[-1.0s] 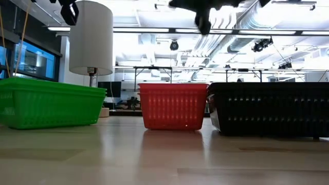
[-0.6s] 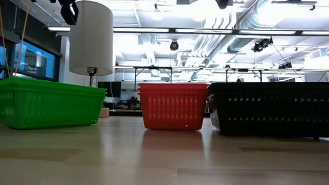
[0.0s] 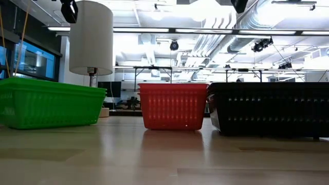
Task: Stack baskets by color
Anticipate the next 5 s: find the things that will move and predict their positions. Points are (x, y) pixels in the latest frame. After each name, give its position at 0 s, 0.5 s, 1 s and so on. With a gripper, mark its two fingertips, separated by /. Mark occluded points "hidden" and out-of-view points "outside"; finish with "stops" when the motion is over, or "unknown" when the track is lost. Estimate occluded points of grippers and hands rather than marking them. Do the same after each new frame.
robot's left gripper: outside outside outside (83, 26)/(83, 26) (82, 34)/(82, 34) (82, 45)/(82, 45) stops
robot's right gripper: outside outside outside outside outside outside (264, 5)/(264, 5) (267, 27)/(267, 27) (265, 43)/(265, 43) stops

